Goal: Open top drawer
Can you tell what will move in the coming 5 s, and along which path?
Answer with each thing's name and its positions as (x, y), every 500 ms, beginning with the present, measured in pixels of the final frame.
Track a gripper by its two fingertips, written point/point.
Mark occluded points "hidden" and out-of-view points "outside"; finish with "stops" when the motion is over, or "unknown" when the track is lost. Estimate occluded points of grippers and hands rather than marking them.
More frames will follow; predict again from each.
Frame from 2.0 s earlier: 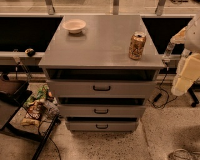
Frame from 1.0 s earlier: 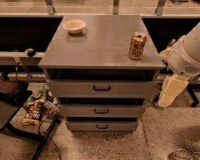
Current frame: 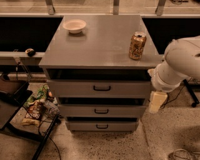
grey drawer with black handle: (102, 83) (102, 83) (102, 83) (102, 83) (102, 83) (102, 86) (102, 89) (102, 89) (102, 89) (102, 89) (102, 91)
robot gripper: (152, 112)/(148, 71) (150, 109)/(146, 72) (147, 108)/(144, 75) (143, 107)/(141, 78) (140, 103)/(139, 87) (141, 98)/(141, 92) (143, 99)/(142, 95) (143, 99)/(142, 95) (143, 103)/(141, 91) (143, 110)/(141, 86) (144, 112)/(141, 90)

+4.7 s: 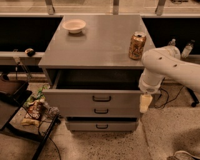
grey drawer with black handle: (102, 89) (102, 91) (102, 94) (102, 96) (102, 96) (102, 95) (102, 95) (102, 96) (102, 98) (102, 105) (102, 107)
robot gripper: (143, 112)/(141, 84) (144, 112)/(142, 92) (145, 113)/(143, 100) (145, 113)/(144, 104) (145, 113)/(143, 103) (145, 114)/(142, 101) (146, 118)/(142, 95) (149, 123)/(143, 94) (151, 128)/(147, 106) (153, 132)/(150, 122) (157, 141)/(150, 116)

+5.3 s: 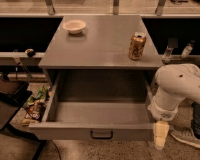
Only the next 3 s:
grey drawer with black handle: (102, 107) (102, 107) (102, 110) (101, 117) (101, 119) stops
robot gripper: (159, 148)/(149, 108) (157, 152)/(149, 118) (157, 153)/(151, 128) (159, 158)/(153, 141) (160, 159)/(154, 144) (166, 159)/(157, 135) (188, 159)/(169, 113)

